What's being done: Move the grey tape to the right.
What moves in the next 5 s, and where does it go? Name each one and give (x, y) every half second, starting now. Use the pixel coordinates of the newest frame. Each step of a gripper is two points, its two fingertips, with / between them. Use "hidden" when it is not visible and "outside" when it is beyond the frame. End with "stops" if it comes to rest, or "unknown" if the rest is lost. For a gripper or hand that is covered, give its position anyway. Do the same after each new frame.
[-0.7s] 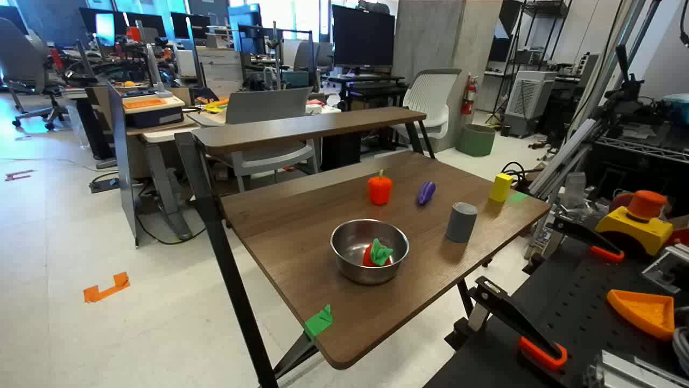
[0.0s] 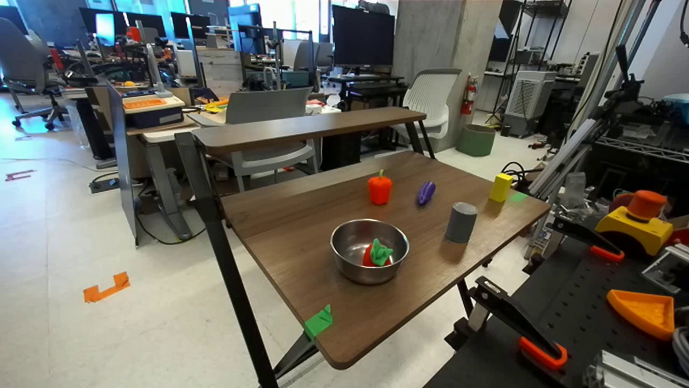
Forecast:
grey tape cylinder: (461, 222) (461, 222) (461, 222) (461, 222) (461, 222) (458, 215) (447, 177) (438, 136) (438, 101) (442, 135) (442, 158)
black robot gripper: outside outside outside (481, 173)/(521, 160) (456, 199)/(493, 186) (435, 213)/(469, 199) (430, 179)/(457, 163) (426, 139)/(448, 124) (428, 98)/(451, 93) (434, 124)/(455, 126) (433, 148)/(454, 151)

